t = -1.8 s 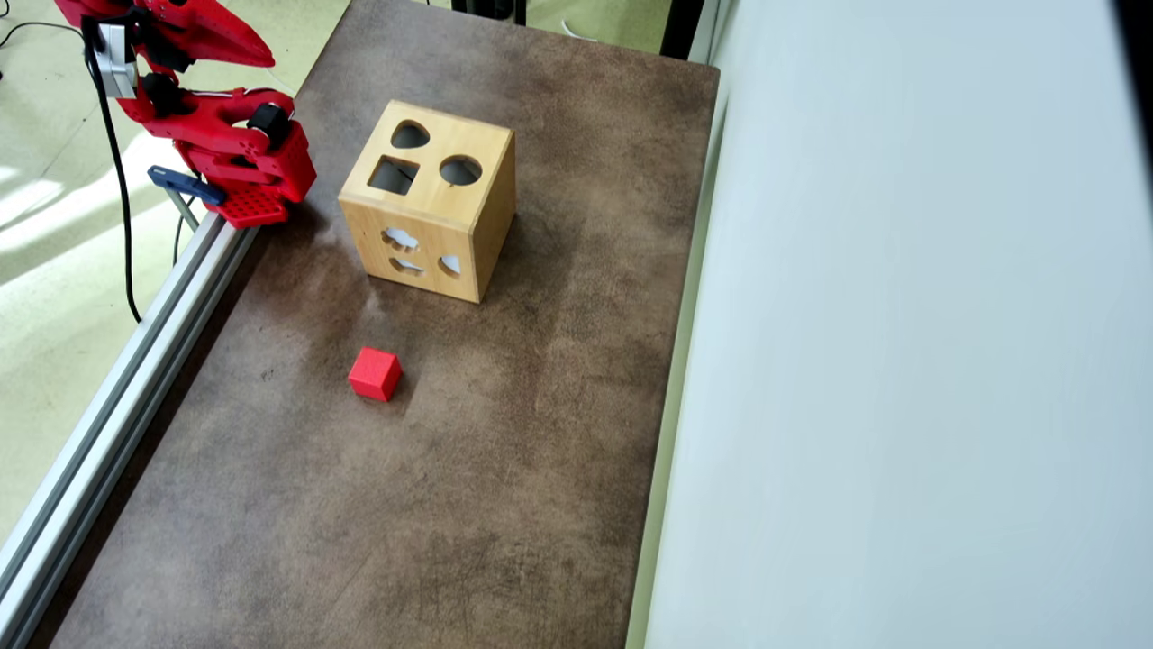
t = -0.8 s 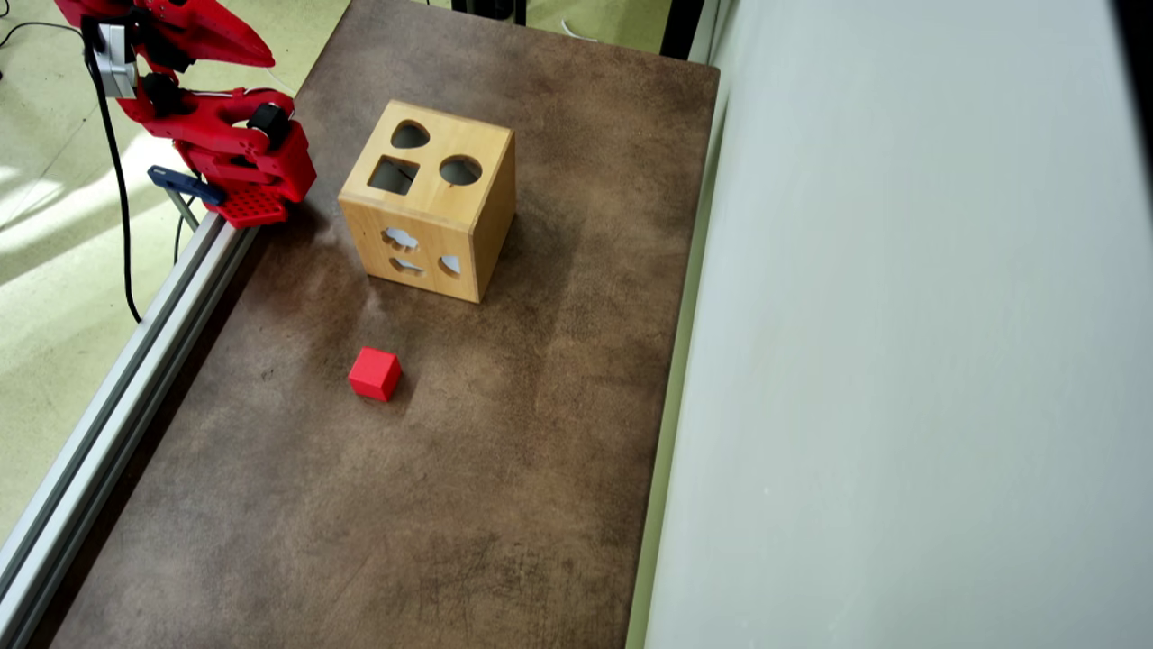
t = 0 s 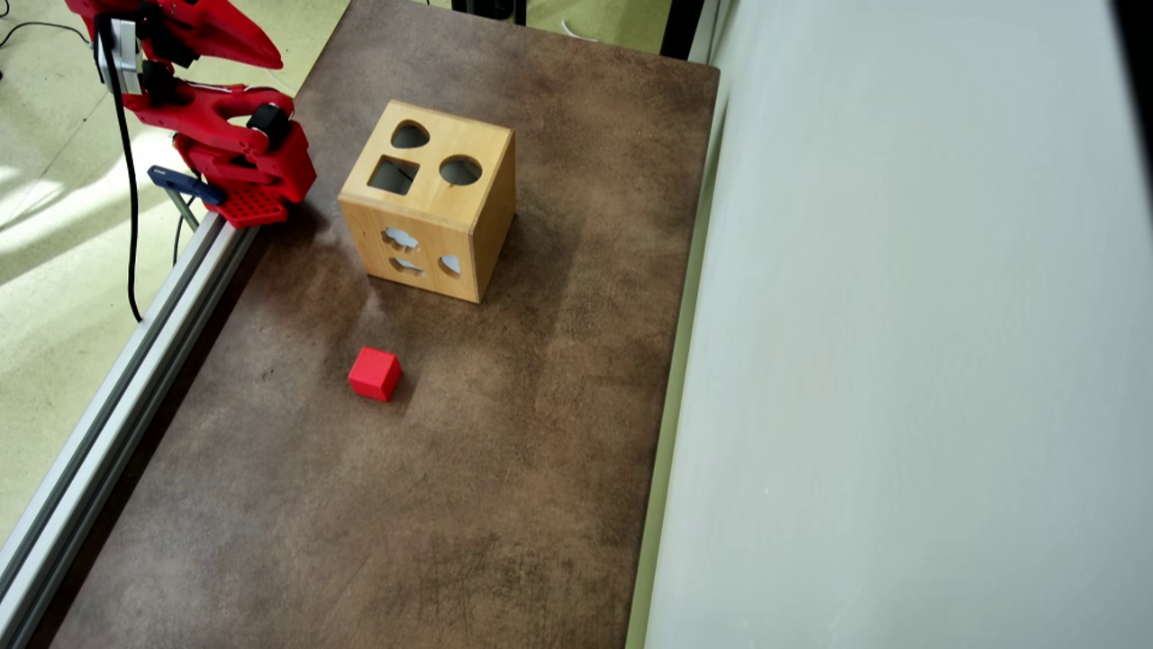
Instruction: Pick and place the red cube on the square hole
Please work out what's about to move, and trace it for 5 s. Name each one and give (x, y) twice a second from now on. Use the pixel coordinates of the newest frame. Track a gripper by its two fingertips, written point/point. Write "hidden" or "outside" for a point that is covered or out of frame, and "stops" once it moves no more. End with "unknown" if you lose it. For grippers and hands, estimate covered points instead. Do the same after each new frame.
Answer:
gripper: (291, 73)/(291, 72) (295, 80)/(295, 80) (287, 138)/(287, 138) (298, 227)/(298, 228) (314, 262)/(314, 264) (314, 262)/(314, 264) (303, 258)/(313, 294) (304, 263)/(329, 304) (307, 273)/(350, 305) (309, 280)/(359, 306) (320, 304)/(369, 328)

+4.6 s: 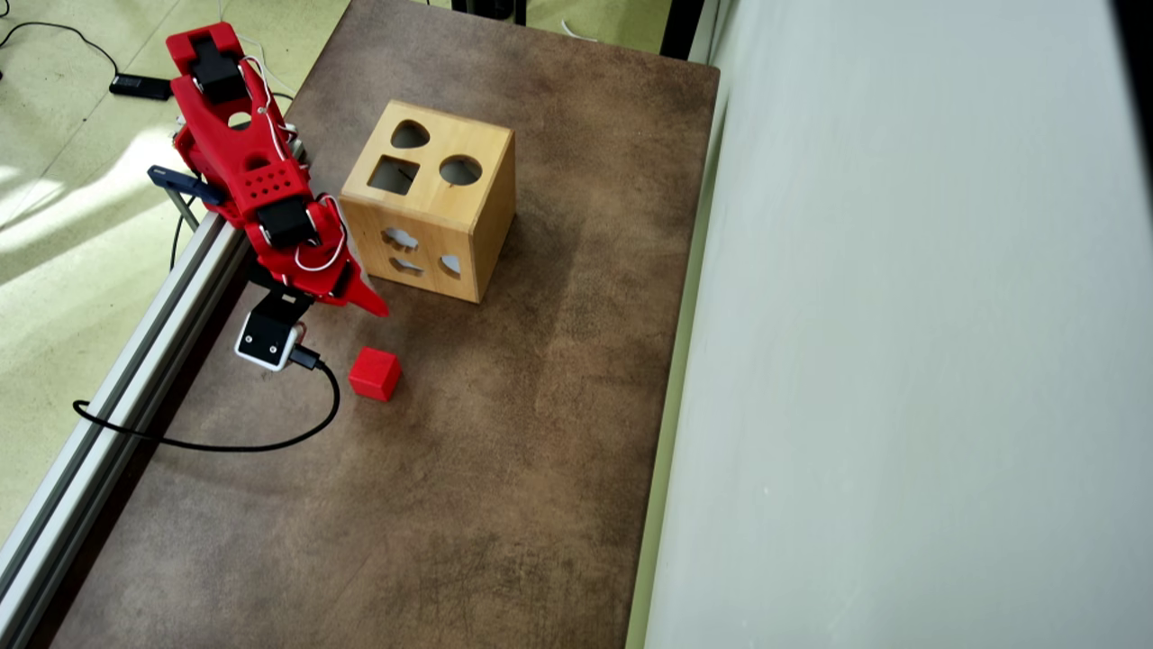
gripper: (312, 287)/(362, 312) (323, 309)/(371, 332) (323, 338)/(370, 361) (332, 355)/(379, 378) (346, 357)/(394, 378) (347, 355)/(394, 376) (350, 362)/(397, 383) (350, 362)/(397, 383) (350, 363)/(381, 377) (350, 363)/(372, 372) (350, 363)/(371, 372)

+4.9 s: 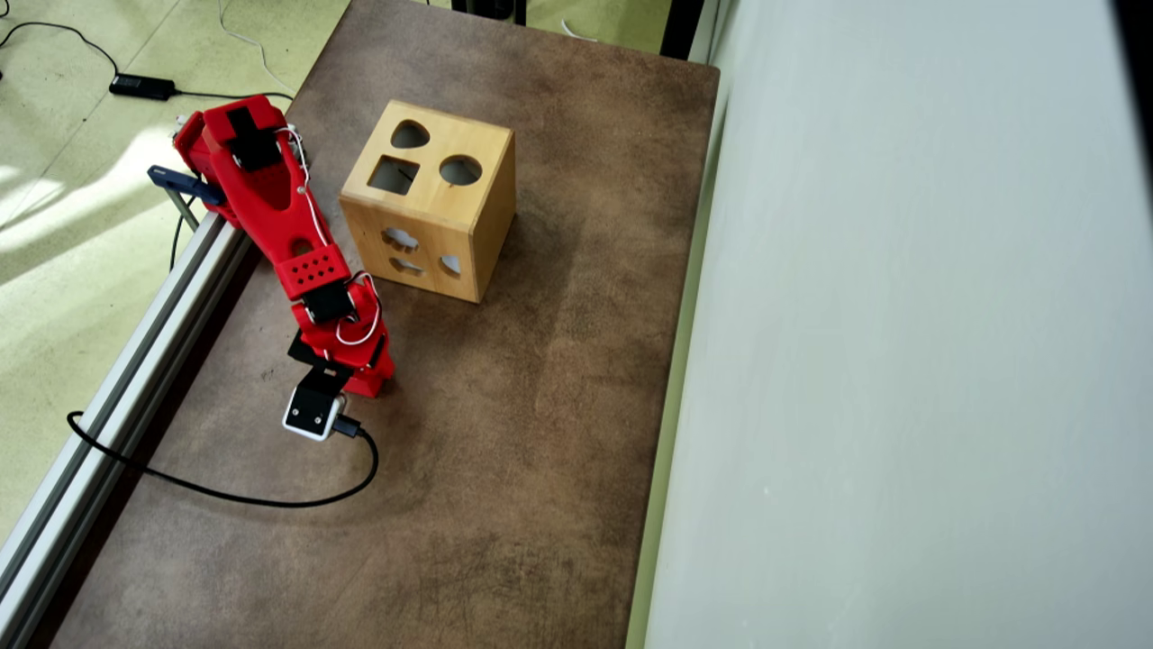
red cube: (367, 371) (344, 330) (321, 289) (298, 245) (269, 185) (304, 128) (351, 101) (375, 88) (375, 104) (375, 119) (380, 132)
gripper: (350, 363)/(371, 372) (342, 346)/(363, 356) (311, 280)/(334, 292) (297, 251)/(320, 260) (276, 206)/(296, 210) (315, 153)/(332, 149) (364, 106)/(383, 99) (377, 95)/(397, 90) (372, 114)/(394, 112) (366, 127)/(389, 127) (368, 136)/(391, 139)

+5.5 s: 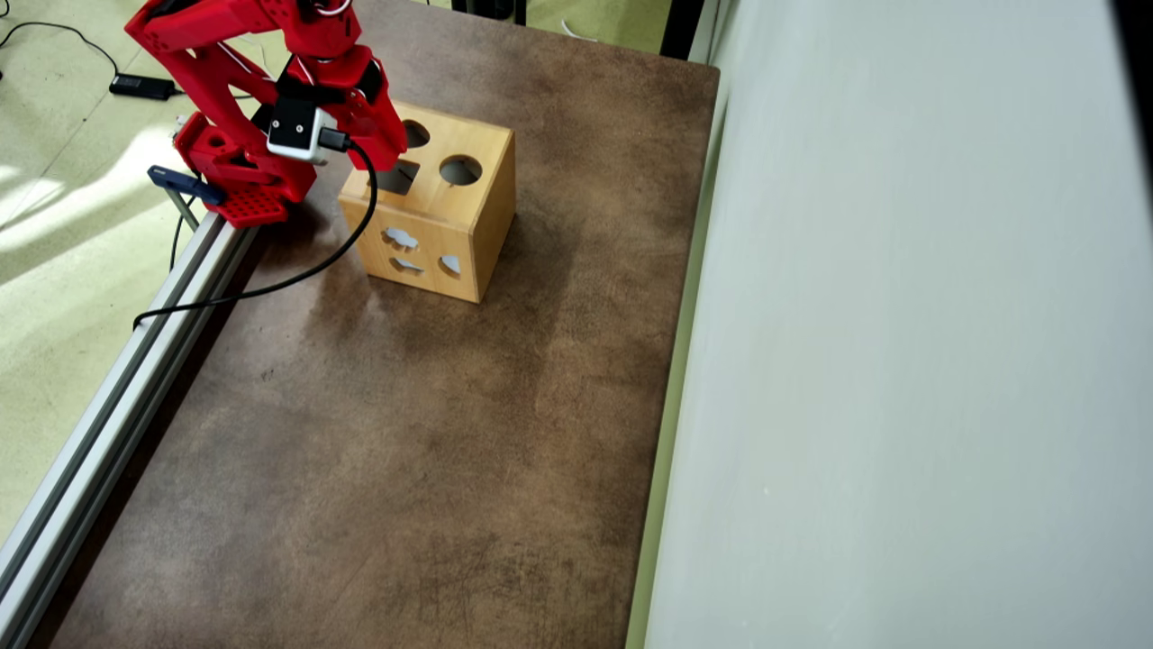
red cube: (373, 144) (380, 152) (385, 160) (387, 167) (388, 169) (390, 170) (391, 171) hidden hidden hidden hidden
gripper: (363, 147)/(385, 151) (372, 152)/(395, 157) (374, 156)/(397, 161) (374, 160)/(397, 166) (372, 162)/(395, 170) (373, 165)/(396, 173) stops

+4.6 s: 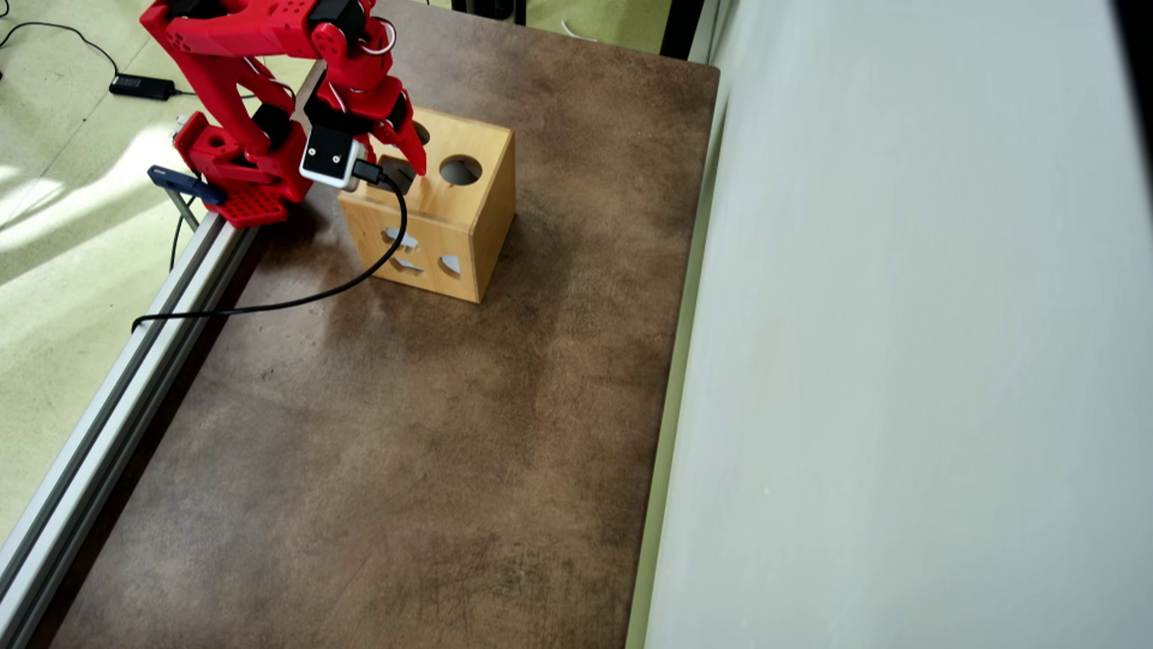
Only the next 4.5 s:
gripper: (373, 165)/(404, 176) (373, 164)/(404, 174) (373, 160)/(404, 169) (373, 160)/(404, 169) (373, 159)/(404, 167) (372, 155)/(402, 163) (364, 150)/(394, 156) (361, 140)/(390, 144) (352, 124)/(378, 122) (346, 119)/(371, 115)

